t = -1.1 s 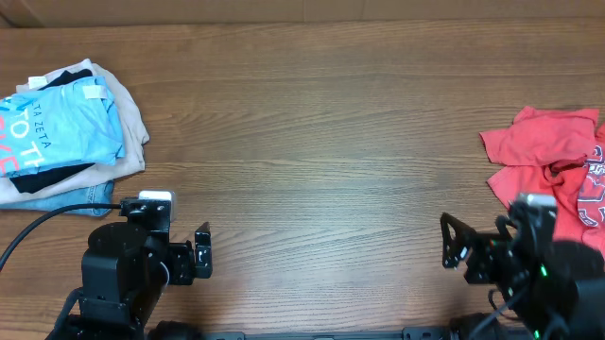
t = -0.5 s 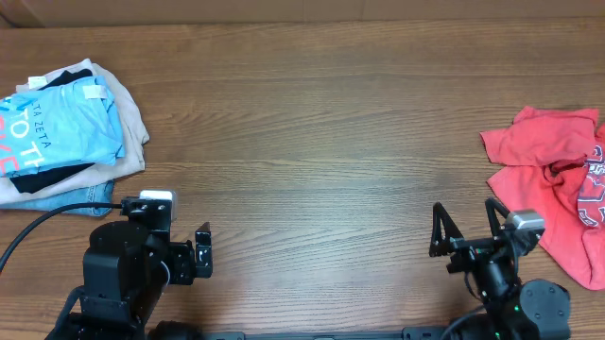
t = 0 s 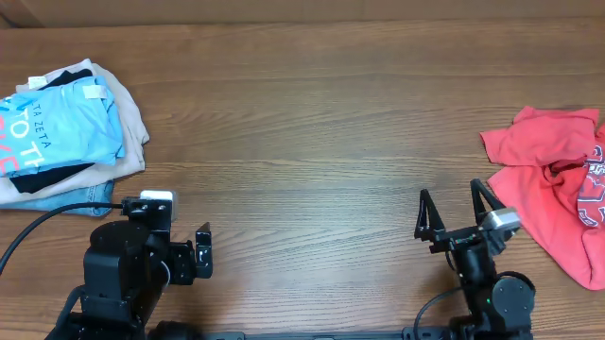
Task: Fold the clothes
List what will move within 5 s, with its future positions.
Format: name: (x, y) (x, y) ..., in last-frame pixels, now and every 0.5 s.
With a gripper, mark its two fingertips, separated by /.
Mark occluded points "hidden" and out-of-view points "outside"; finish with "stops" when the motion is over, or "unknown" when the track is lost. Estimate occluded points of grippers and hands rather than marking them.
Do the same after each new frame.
robot's left gripper: (148, 224)/(207, 226) (148, 224)/(207, 226) (148, 224)/(207, 226) (148, 225)/(207, 226) (154, 228)/(208, 226) (153, 197)/(204, 192) (155, 202)/(206, 198) stops

